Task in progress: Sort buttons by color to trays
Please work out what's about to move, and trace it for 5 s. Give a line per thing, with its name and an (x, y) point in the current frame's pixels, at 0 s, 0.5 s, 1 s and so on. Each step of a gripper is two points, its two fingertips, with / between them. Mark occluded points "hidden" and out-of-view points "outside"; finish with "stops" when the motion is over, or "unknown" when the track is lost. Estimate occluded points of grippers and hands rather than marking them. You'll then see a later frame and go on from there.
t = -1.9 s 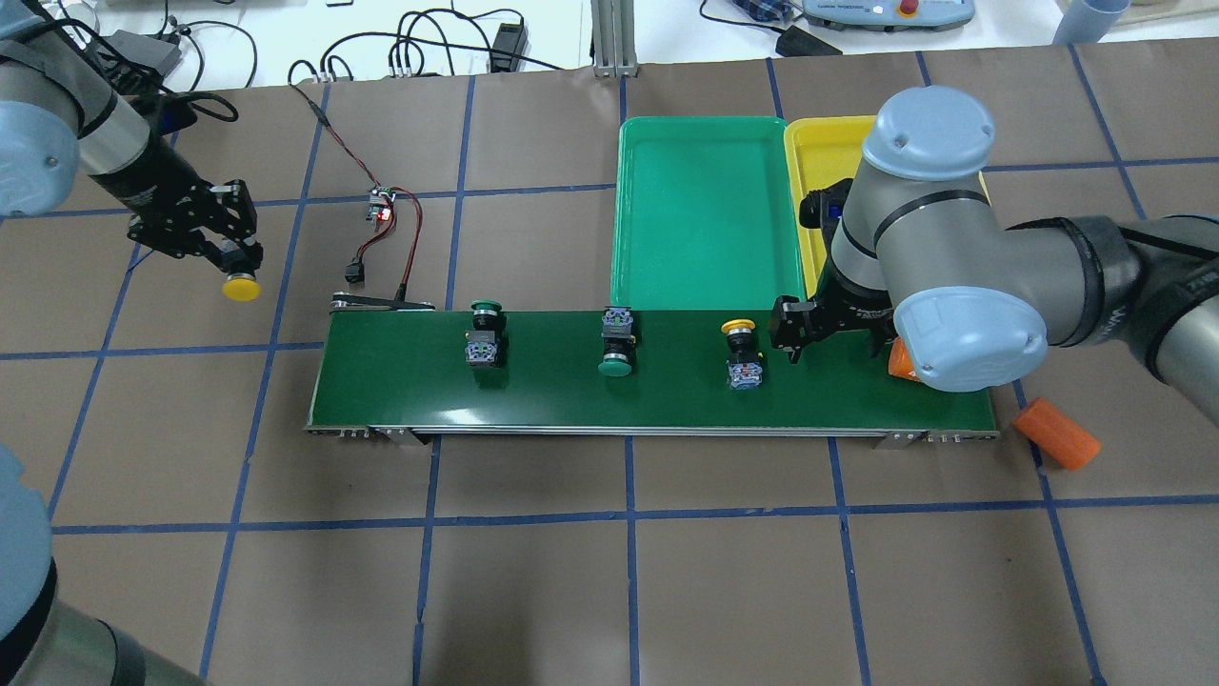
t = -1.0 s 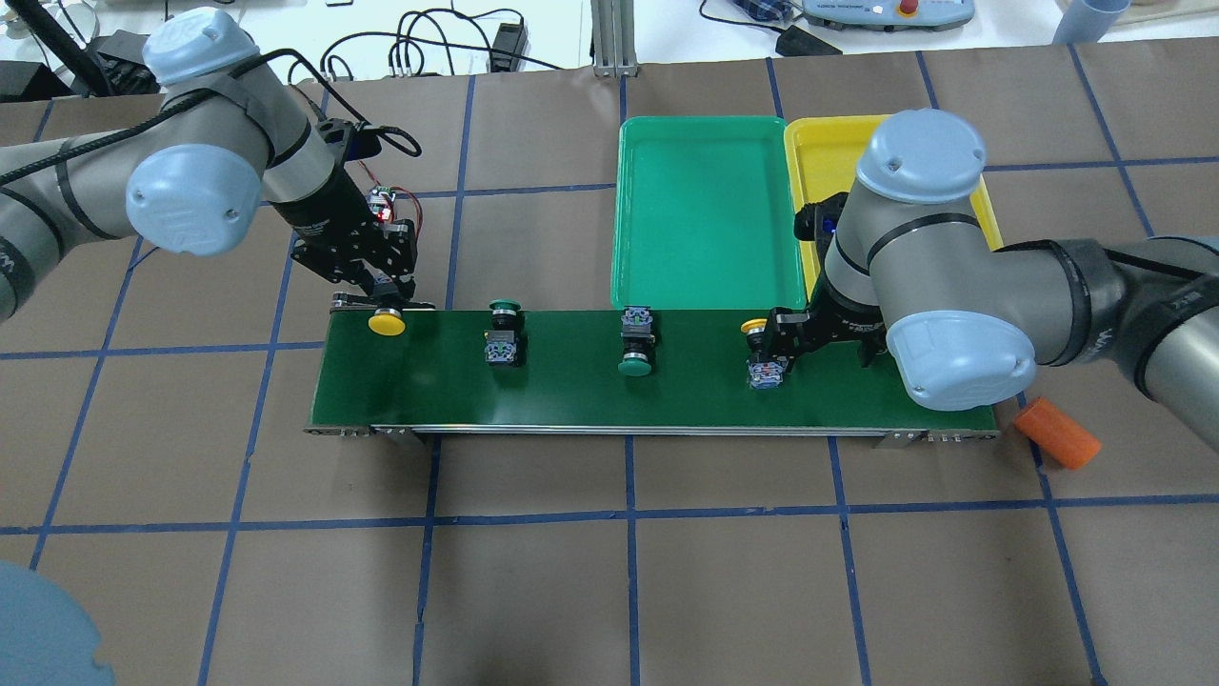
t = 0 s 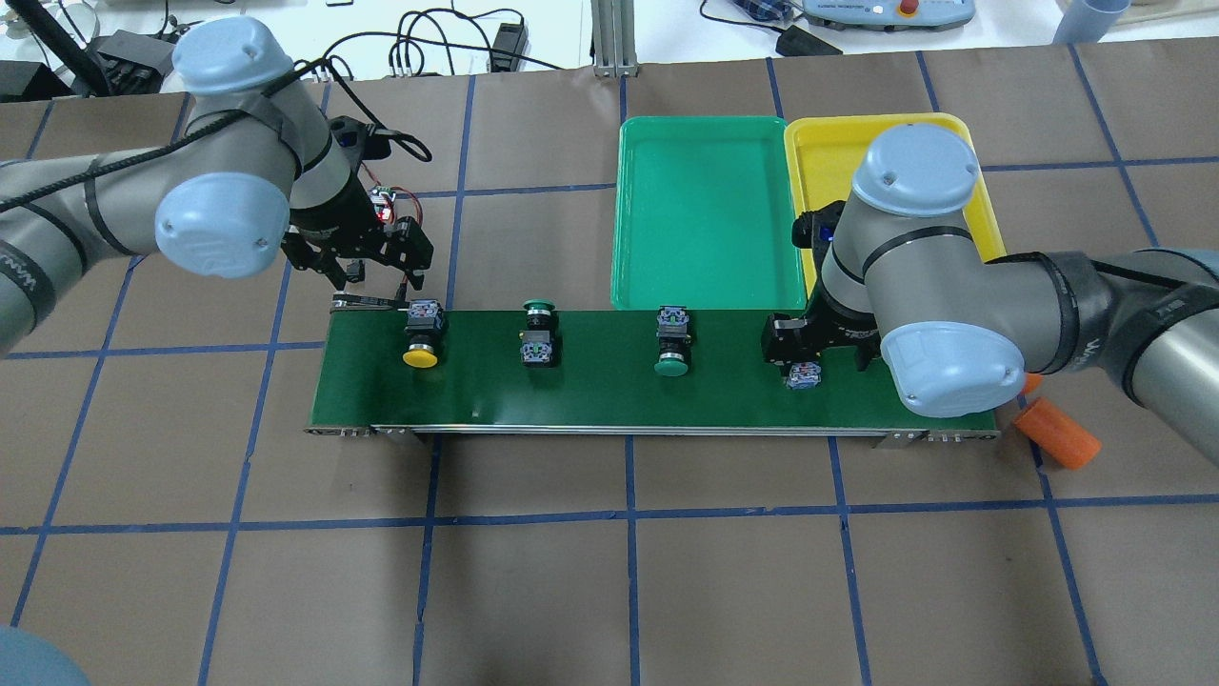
yellow push button: (423, 333) (437, 333) (451, 333) (465, 333) (480, 333) (494, 333) (507, 333) (522, 333) (536, 333) (553, 333) (567, 333)
yellow push button: (800, 354) (816, 354) (844, 324) (913, 272) (968, 230) (963, 227) (947, 242) hidden hidden hidden hidden
green push button: (672, 341) (686, 341) (702, 341) (717, 341) (733, 341) (748, 341) (760, 341) (776, 341) (791, 341) (810, 341) (824, 341)
green push button: (539, 335) (553, 335) (567, 335) (581, 335) (596, 335) (610, 335) (623, 335) (638, 335) (653, 335) (671, 335) (685, 335)
orange cylinder with white print: (1000, 373) (1052, 377) (1056, 345) (1054, 329) (1054, 334) (1056, 346) stops
robot's left gripper: (357, 289)/(418, 289) (293, 199)/(375, 199) (317, 194)/(400, 188) (320, 198)/(405, 192) (382, 214)/(465, 200) (377, 203)/(460, 191) (367, 197)/(450, 183) (368, 212)/(450, 199) (362, 223)/(444, 212) stops
robot's right gripper: (786, 366)/(855, 362) (788, 376)/(849, 372) (811, 365)/(843, 362) (904, 287)/(937, 283) (958, 243)/(987, 238) (948, 250)/(988, 243) (928, 270)/(993, 261) (878, 284)/(950, 279) (814, 297)/(889, 294) (794, 321)/(867, 319) (800, 332)/(852, 331)

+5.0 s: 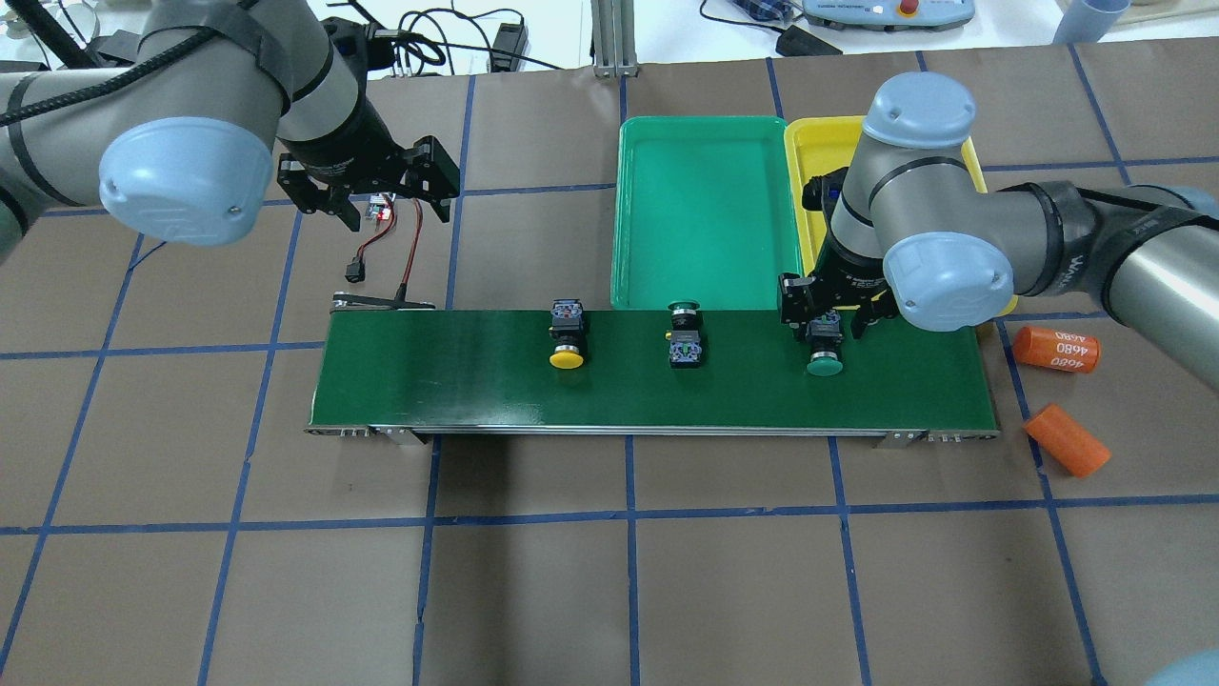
yellow push button: (568, 333) (583, 333) (598, 333) (611, 333) (624, 333) (638, 333) (652, 333) (665, 333) (678, 333) (692, 333) (705, 333)
green push button: (825, 341) (823, 285) (804, 221) (775, 221) (744, 235) (733, 240) stops
green push button: (686, 335) (701, 335) (714, 335) (728, 335) (743, 335) (758, 335) (772, 335) (785, 335) (798, 335) (812, 335) (826, 335)
robot's left gripper: (362, 223)/(443, 214) (341, 223)/(423, 214) (336, 229)/(419, 221) (311, 222)/(401, 213) stops
robot's right gripper: (802, 332)/(850, 331) (806, 284)/(837, 283) (788, 204)/(818, 202) (769, 210)/(813, 207) (788, 229)/(857, 223) (823, 298)/(897, 293) (823, 328)/(898, 324) (822, 331)/(896, 328) (819, 331)/(894, 328) (813, 333)/(888, 330) (799, 340)/(871, 337)

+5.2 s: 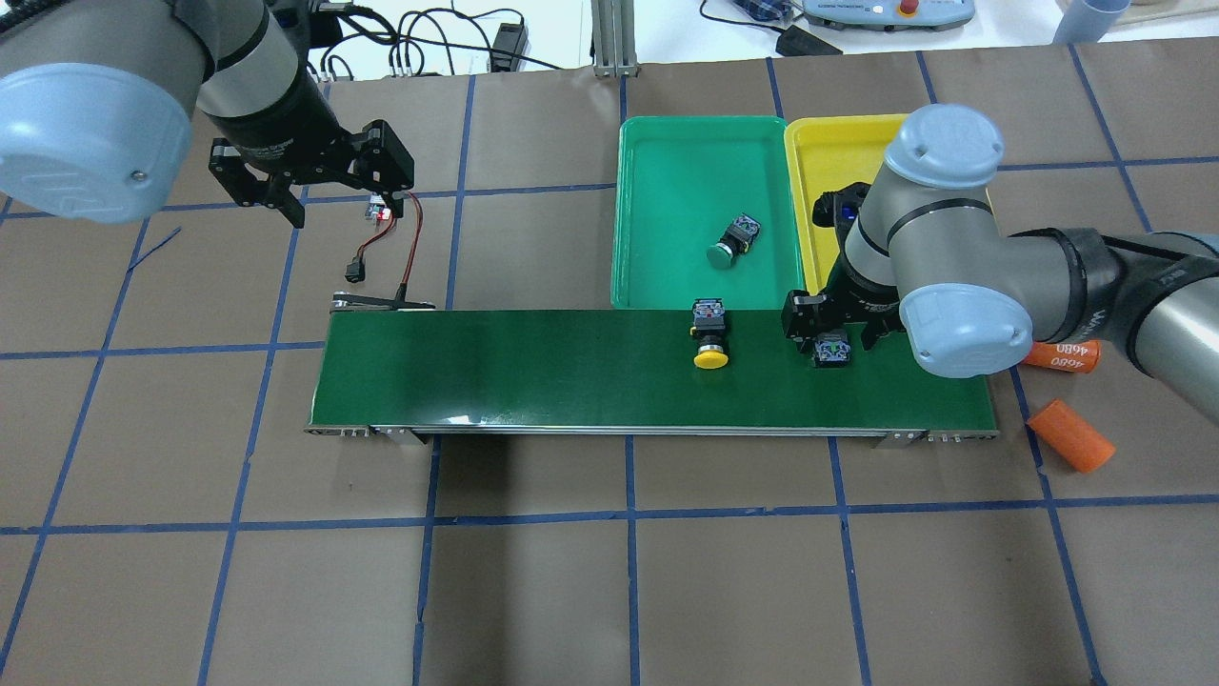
yellow push button: (709, 333) (723, 333) (737, 333) (751, 332) (765, 332) (779, 332) (793, 332) (807, 332) (817, 333) (839, 307) (899, 217)
green push button: (831, 335) (834, 320) (819, 282) (795, 261) (771, 240) stops
robot's right gripper: (801, 342)/(865, 340) (816, 332)/(847, 330) (798, 242)/(828, 240) (755, 223)/(802, 217) (797, 243)/(859, 238) (838, 293)/(899, 290) (797, 306)/(859, 306) (780, 319)/(839, 318) (789, 334)/(828, 333) (819, 295)/(851, 294) (875, 215)/(904, 213)

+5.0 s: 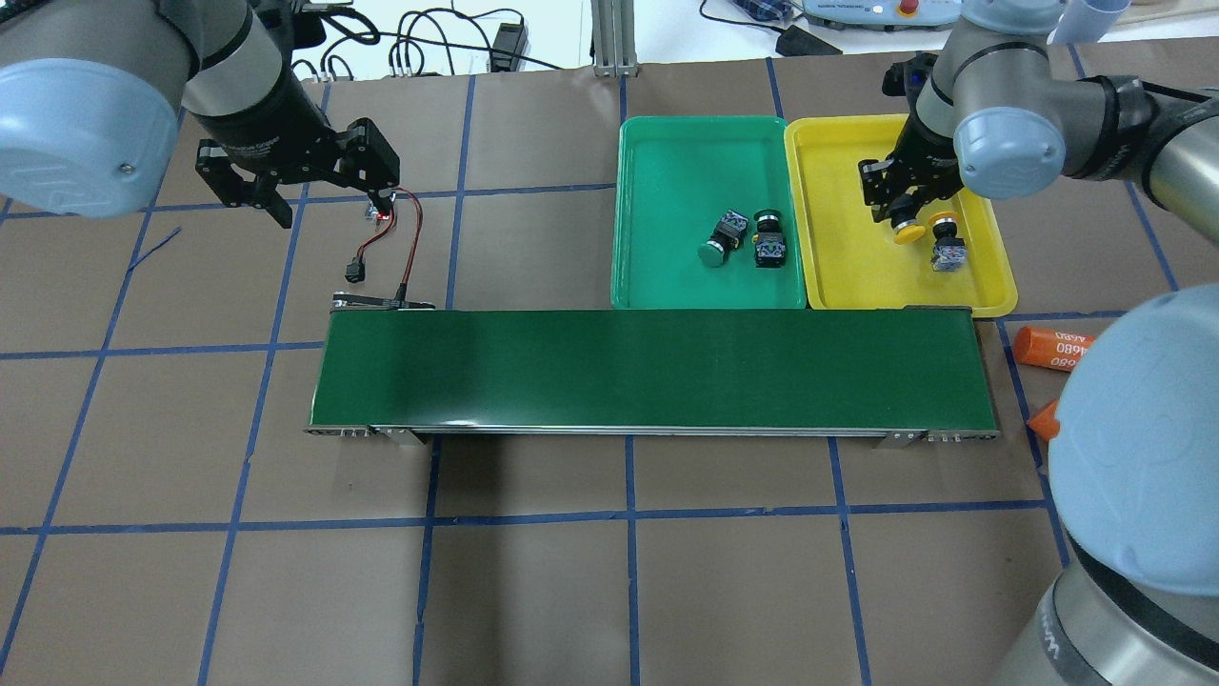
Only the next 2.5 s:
yellow push button: (903, 211) (891, 240) stops
robot's left gripper: (295, 220)/(384, 208) (294, 221)/(383, 209) (291, 218)/(381, 206) (274, 214)/(363, 200) stops
robot's right gripper: (876, 215)/(906, 213) (876, 217)/(934, 215) (832, 186)/(912, 184) (820, 184)/(921, 181) stops

